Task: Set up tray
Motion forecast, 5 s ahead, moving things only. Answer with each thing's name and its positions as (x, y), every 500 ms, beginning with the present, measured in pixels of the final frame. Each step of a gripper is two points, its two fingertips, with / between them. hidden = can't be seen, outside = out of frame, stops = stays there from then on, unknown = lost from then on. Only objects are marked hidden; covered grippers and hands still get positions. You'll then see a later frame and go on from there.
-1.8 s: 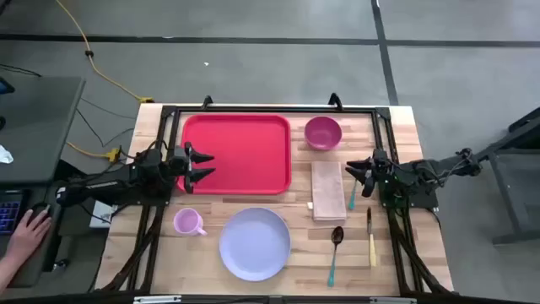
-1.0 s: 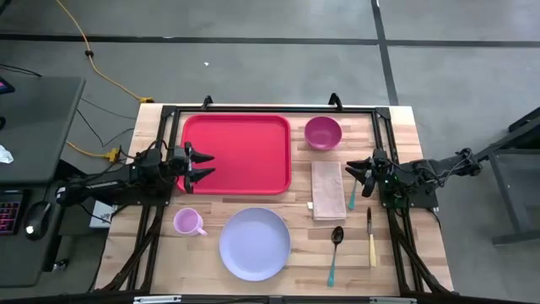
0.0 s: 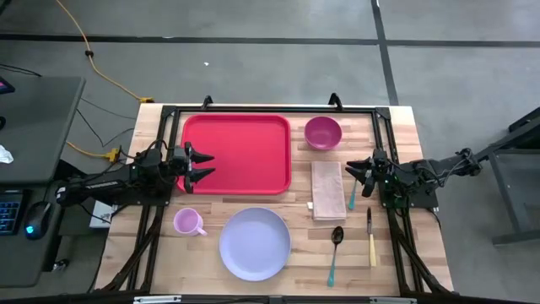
robot's left gripper: (214, 159)/(214, 170) (214, 159)/(214, 170) (211, 151)/(209, 156) (208, 144)/(208, 148) (202, 147)/(201, 152) (194, 163)/(198, 166) (185, 180)/(192, 185) (183, 199)/(190, 209) (179, 199)/(185, 212) (180, 202)/(186, 214) (181, 206)/(187, 217)
robot's right gripper: (345, 168)/(347, 164) (345, 168)/(347, 164) (346, 164)/(347, 160) (347, 160)/(348, 156) stops

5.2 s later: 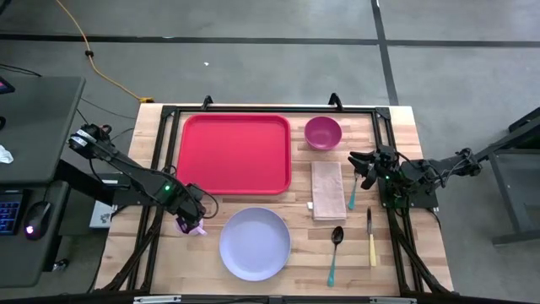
light purple mug: (189, 222) (189, 222) (189, 223) (192, 222) (197, 215) (205, 193) (208, 166) (204, 148) (201, 132) (198, 120) (198, 116)
robot's left gripper: (181, 206)/(187, 217) (182, 208)/(185, 212) (181, 214)/(181, 214) (182, 211)/(182, 211) (182, 204)/(182, 204) (192, 184)/(192, 184) (195, 159)/(195, 159) (190, 142)/(190, 142) (188, 128)/(188, 128) (182, 115)/(182, 115) (183, 115)/(183, 115)

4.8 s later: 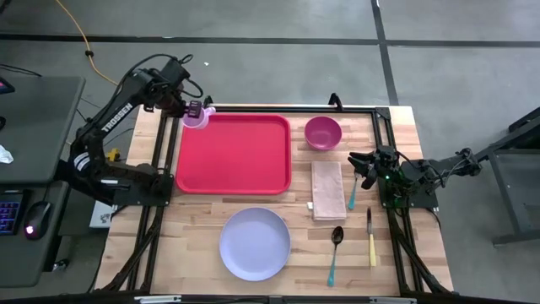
robot's left gripper: (182, 115)/(182, 115) (187, 112)/(187, 112) (189, 114)/(189, 114) (191, 111)/(191, 111) (189, 118)/(189, 118) (187, 121)/(187, 121) (188, 122)/(188, 122) (188, 124)/(189, 124) (188, 124)/(189, 124) (185, 125)/(191, 125) (184, 126)/(193, 127)

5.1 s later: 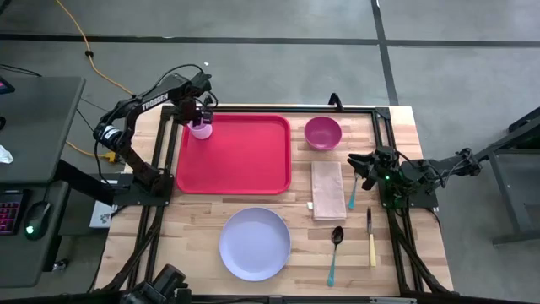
robot's left gripper: (185, 126)/(193, 127) (180, 122)/(188, 123) (181, 124)/(187, 125) (186, 136)/(188, 137) (201, 148)/(202, 148) (212, 173)/(213, 173) (219, 202)/(220, 203) (224, 210)/(225, 211) (221, 210)/(222, 211) (222, 209)/(223, 210) (216, 201)/(228, 209)
robot's right gripper: (347, 159)/(349, 156) (347, 160)/(348, 156) (347, 159)/(349, 155) (347, 159)/(349, 155) (346, 162)/(347, 158) (346, 162)/(348, 158) (346, 162)/(348, 158) (346, 163)/(347, 159) (345, 164)/(347, 160) (344, 170)/(345, 165) (344, 171)/(345, 166)

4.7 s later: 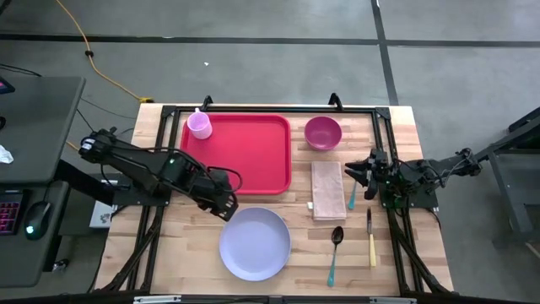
pale blue plate: (255, 244) (255, 244) (255, 244) (255, 244) (255, 243) (253, 240) (251, 236) (257, 238) (262, 241) (265, 235) (269, 219)
robot's left gripper: (219, 207)/(225, 211) (213, 205)/(227, 213) (217, 214)/(232, 222) (220, 220)/(235, 226) (218, 221)/(233, 228) (218, 221)/(233, 228) (219, 225)/(227, 228) (227, 228)/(227, 228) (231, 228)/(231, 228) (232, 219)/(232, 219) (232, 203)/(232, 203)

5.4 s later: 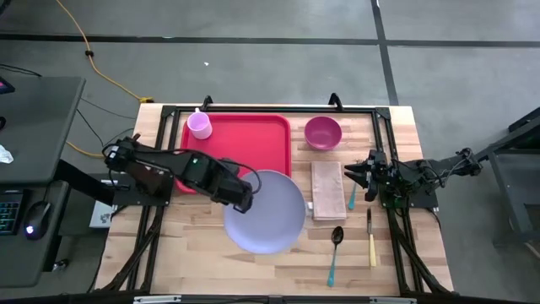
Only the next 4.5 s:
pale blue plate: (265, 212) (265, 182) (259, 161) (248, 146) (232, 137) (233, 141) (234, 141) (235, 141) (235, 141) (235, 137)
robot's left gripper: (228, 194)/(228, 195) (233, 163)/(233, 163) (230, 142)/(230, 142) (220, 126)/(220, 126) (198, 123)/(198, 123) (200, 126)/(200, 126) (204, 131)/(204, 131) stops

